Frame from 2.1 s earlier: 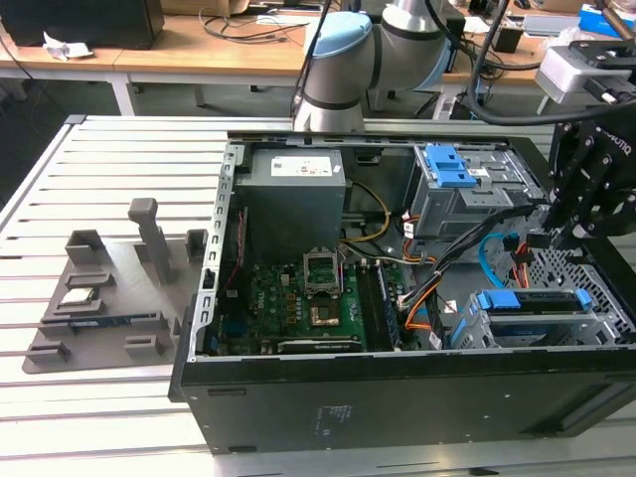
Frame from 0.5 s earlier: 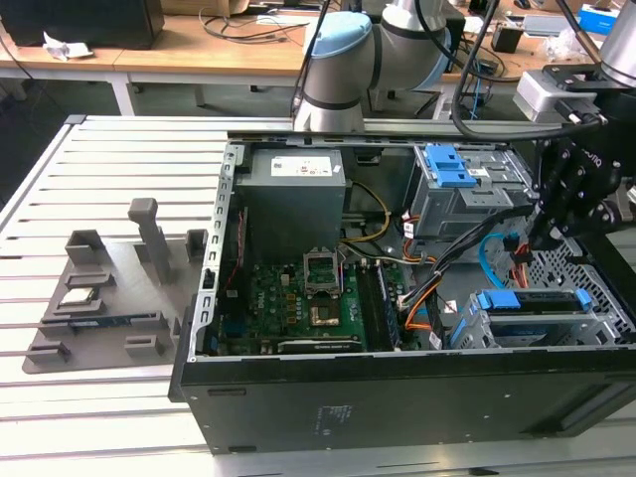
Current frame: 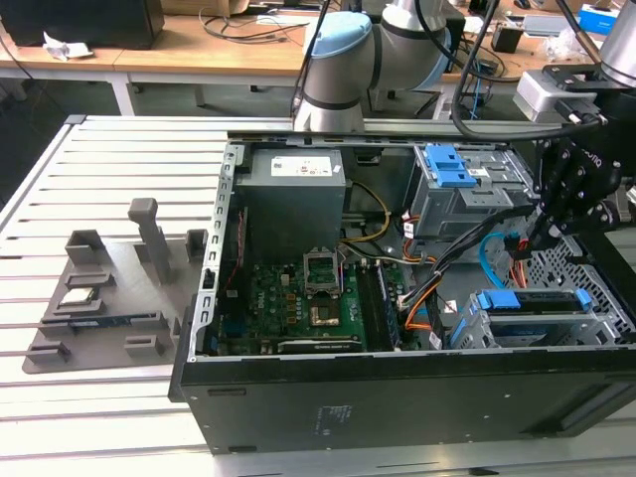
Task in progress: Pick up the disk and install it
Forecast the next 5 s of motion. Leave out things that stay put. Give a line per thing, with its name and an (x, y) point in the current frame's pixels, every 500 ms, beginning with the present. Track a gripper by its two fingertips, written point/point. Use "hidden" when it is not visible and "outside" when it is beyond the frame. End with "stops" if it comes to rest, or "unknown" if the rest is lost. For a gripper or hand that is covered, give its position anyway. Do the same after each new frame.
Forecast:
red and black power cable: (524, 259) (525, 262) (529, 268) (535, 275) stops
black robot gripper: (527, 245)/(531, 250) (528, 250)/(532, 255) (535, 263)/(539, 268) (546, 281)/(550, 287) (546, 282)/(550, 288) (544, 287)/(548, 293) (544, 290)/(548, 297) (546, 293)/(550, 300) (548, 291)/(553, 298) (552, 282)/(557, 289) (555, 272)/(561, 280)

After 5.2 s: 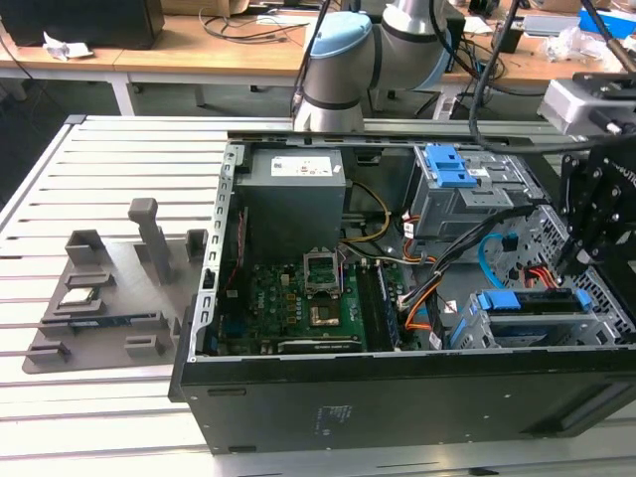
black robot gripper: (556, 268)/(562, 276) (564, 244)/(572, 255) (566, 236)/(575, 247) (562, 231)/(577, 251) (552, 223)/(570, 248) (531, 223)/(548, 247) (508, 227)/(523, 250) (502, 231)/(517, 254) (497, 236)/(510, 258) (498, 245)/(509, 264) (502, 258)/(511, 272)

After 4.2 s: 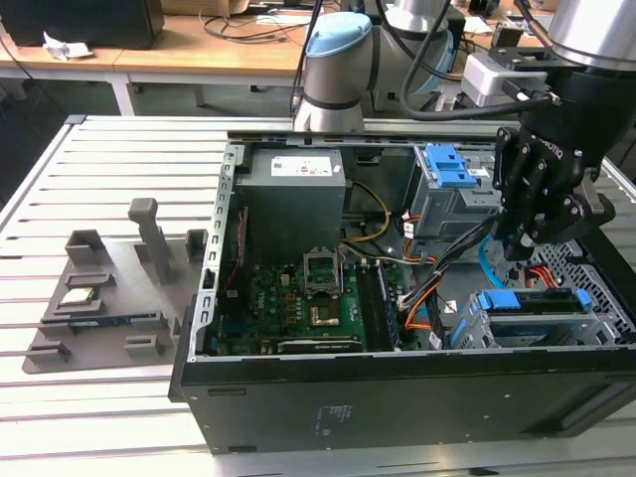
blue SATA cable: (495, 256) (497, 260) (500, 263) (502, 266) (506, 268) (510, 269) (515, 269) stops
black robot gripper: (495, 237)/(508, 259) (499, 250)/(510, 268) (504, 263)/(512, 276) (508, 275)/(514, 284) (514, 282)/(519, 289) (520, 285)/(525, 292) (527, 288)/(532, 295) (528, 289)/(533, 296) (529, 291)/(534, 298) stops

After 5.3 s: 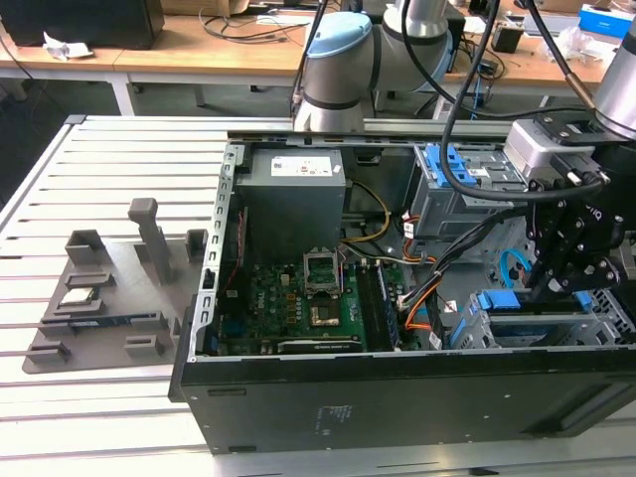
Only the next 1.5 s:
black robot gripper: (529, 293)/(537, 303) (534, 270)/(542, 280) (540, 249)/(548, 259) (547, 234)/(555, 244)

